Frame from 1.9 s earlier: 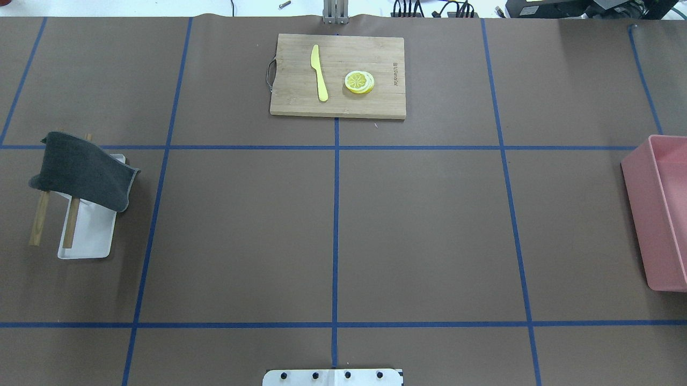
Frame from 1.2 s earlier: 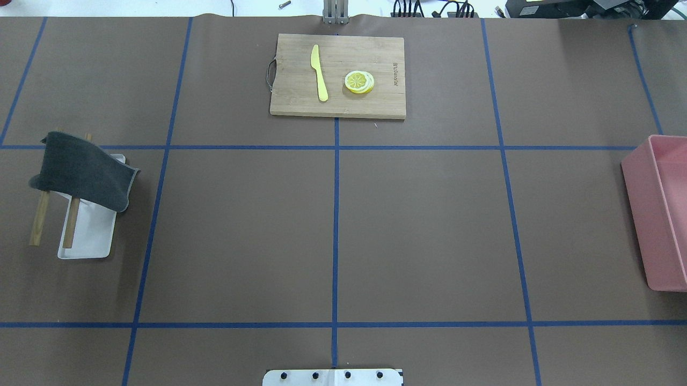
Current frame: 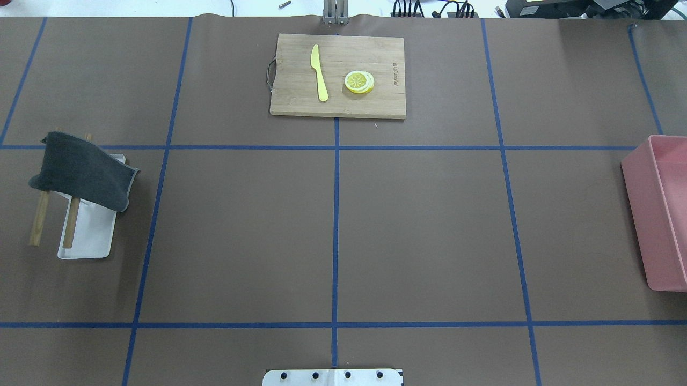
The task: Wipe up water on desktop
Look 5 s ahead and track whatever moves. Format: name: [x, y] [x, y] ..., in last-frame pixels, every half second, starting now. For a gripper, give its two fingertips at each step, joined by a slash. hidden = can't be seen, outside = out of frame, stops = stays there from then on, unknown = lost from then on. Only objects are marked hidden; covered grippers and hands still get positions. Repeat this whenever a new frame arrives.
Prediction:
robot's left gripper: outside outside outside outside outside outside outside outside [5, 151]/[42, 140] [29, 160]/[62, 152] [44, 161]/[53, 158]

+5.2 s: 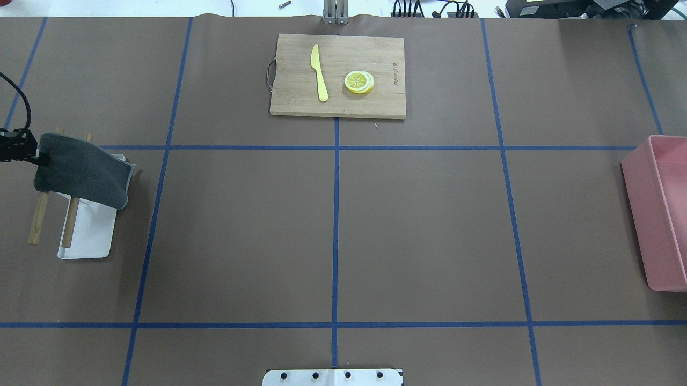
dark grey cloth: [84, 170] [76, 151] [68, 131] [115, 130] [175, 134] [236, 138] [300, 161] [337, 178] [348, 175] [349, 167] [349, 167]
robot's left gripper: [47, 161]/[48, 161] [42, 156]/[44, 155] [31, 120]/[32, 120] [91, 79]/[92, 78] [153, 88]/[154, 86] [216, 106]/[217, 105] [282, 131]/[282, 129] [344, 149]/[345, 148] [346, 147]/[347, 146] [343, 139]/[344, 138] [344, 139]/[344, 138]
robot's right gripper: outside outside outside [686, 105]/outside [570, 78]/[593, 60] [438, 115]/[466, 96] [371, 170]/[401, 149] [362, 180]/[391, 157] [360, 188]/[389, 164] [353, 204]/[383, 179] [353, 205]/[379, 182]

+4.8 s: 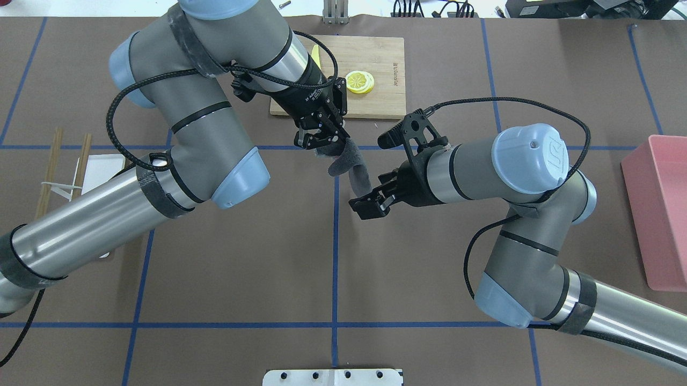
dark grey cloth: [349, 166] [348, 167] [349, 170] [352, 171] [353, 176] [352, 184] [363, 187] [433, 165] [503, 144] [542, 139] [541, 155]
robot's left gripper: [344, 139]/[344, 138] [343, 141]/[344, 139] [344, 143]/[345, 142] [348, 145]/[349, 143] [348, 147]/[348, 145] [345, 147]/[346, 146] [325, 151]/[337, 132] [261, 122]/[286, 78] [170, 92]/[206, 54] [85, 96]/[131, 74] [63, 104]/[112, 85]
robot's right gripper: [353, 205]/[380, 182] [357, 199]/[370, 188] [356, 199]/[369, 187] [354, 199]/[374, 182] [357, 194]/[368, 185] [361, 190]/[361, 190] [363, 188]/[364, 187] [410, 159]/[411, 159] [498, 129]/[499, 129] [585, 125]/[586, 124] [588, 145]/[588, 144]

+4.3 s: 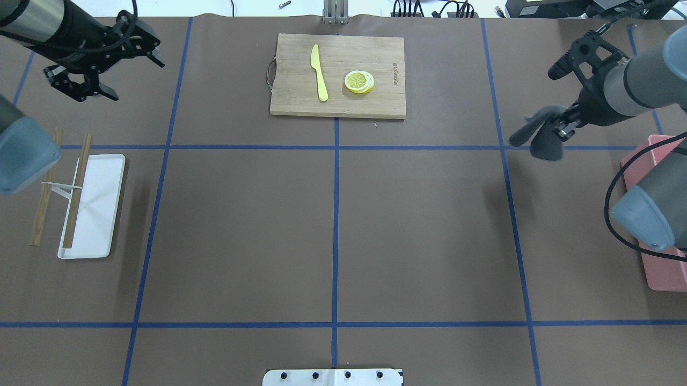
dark grey cloth: [542, 132] [541, 148] [541, 164] [540, 181] [512, 217] [498, 230] [490, 228] [505, 189] [518, 169] [515, 171] [513, 193]
robot's left gripper: [118, 94]/[160, 64] [70, 100]/[117, 81] [55, 107]/[104, 91] [44, 104]/[94, 91] [39, 101]/[89, 88] [40, 99]/[90, 86] [42, 99]/[92, 86] [42, 98]/[93, 85] [42, 99]/[93, 86] [34, 104]/[85, 92] outside
robot's right gripper: [554, 124]/[555, 123] [596, 132]/[597, 131] [574, 164]/[575, 163] [535, 207]/[535, 207] [496, 252]/[497, 252] [485, 267]/[485, 267] [505, 220]/[505, 219] [522, 177]/[522, 177] [539, 154]/[539, 153] [534, 164]/[535, 163] [529, 197]/[529, 196]

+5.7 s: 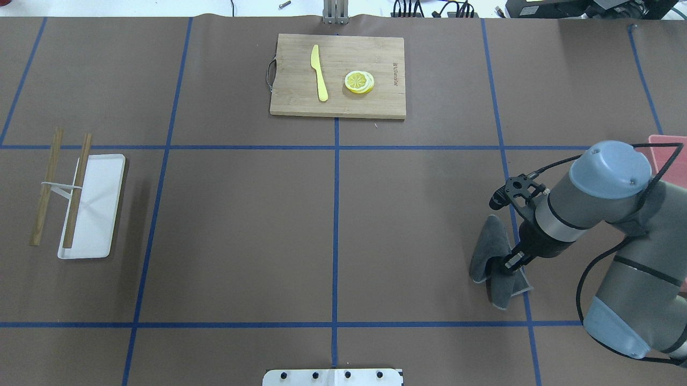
dark grey cloth: [497, 264] [483, 240] [472, 215] [496, 170] [525, 128] [602, 50] [673, 80] hidden [677, 205] stops
robot's right gripper: [505, 271]/[506, 270] [461, 247]/[462, 247] [464, 192]/[464, 192] [494, 150]/[495, 149] [536, 97]/[537, 97] [622, 34]/[623, 34] outside outside outside outside outside

